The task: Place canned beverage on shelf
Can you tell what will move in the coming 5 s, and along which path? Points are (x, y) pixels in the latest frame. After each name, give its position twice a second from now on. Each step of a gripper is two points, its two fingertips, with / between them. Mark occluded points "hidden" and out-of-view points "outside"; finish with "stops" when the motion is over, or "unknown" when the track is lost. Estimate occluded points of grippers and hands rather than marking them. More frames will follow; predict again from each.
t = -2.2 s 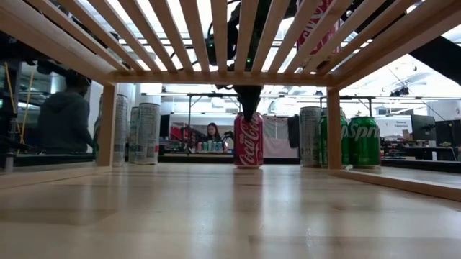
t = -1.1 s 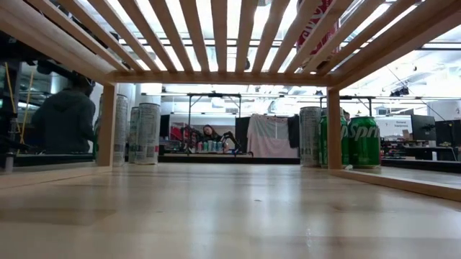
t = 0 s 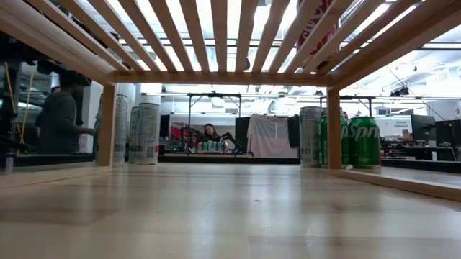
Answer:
red Coca-Cola can: hidden hidden (352, 9) (350, 11) (349, 14) (348, 16) (351, 15) (355, 15) stops

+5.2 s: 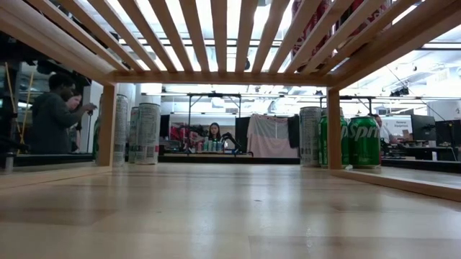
red Coca-Cola can: (358, 16) (358, 16) (357, 16) (352, 17) stops

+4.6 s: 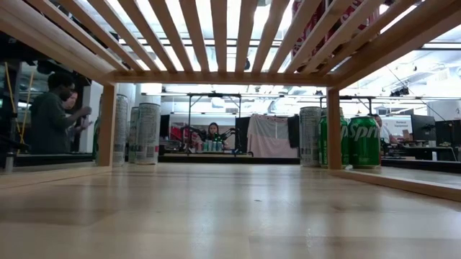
green Sprite can: (364, 142) (364, 142) (364, 142) (365, 142) (366, 142) (372, 139) (324, 70) (276, 1) (258, 6) (258, 11) (270, 19)
right gripper: outside (346, 90)/(370, 93) (354, 113)/(382, 115) (353, 120)/(381, 120) (351, 126)/(379, 125) (355, 126)/(382, 122) outside outside outside outside outside

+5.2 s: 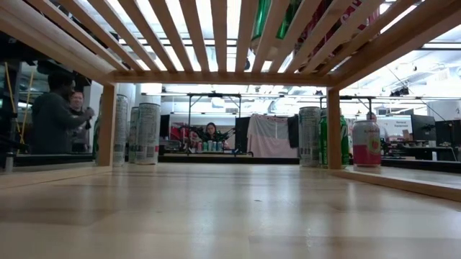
left gripper: outside outside outside outside outside outside outside (81, 83)/(109, 81) (93, 102)/(116, 96) (96, 103)/(120, 97) (99, 105)/(124, 97)

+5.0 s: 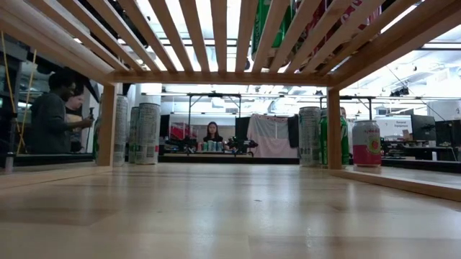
green Sprite can: (106, 140) (106, 140) (106, 140) (106, 140) (106, 140) (107, 140) (110, 140) (110, 140) (99, 137) (110, 91) (142, 37)
left gripper: (99, 105)/(124, 97) (99, 108)/(125, 102) (96, 116)/(128, 112) (93, 114)/(127, 109) (93, 114)/(125, 110) (95, 117)/(126, 113) (97, 129)/(127, 126) (99, 127)/(126, 126) (91, 119)/(114, 119) (100, 73)/(124, 73) (128, 21)/(153, 17)

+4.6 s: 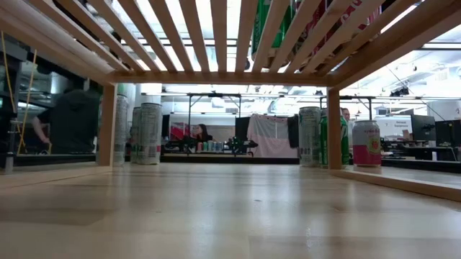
green Sprite can: (113, 81) (150, 26) (189, 17) (229, 7) (262, 0) (271, 0) (279, 0) (279, 1) (272, 6) (270, 10) (272, 11)
left gripper: (103, 63)/(128, 63) (134, 10)/(160, 6) outside outside outside outside outside outside outside outside outside

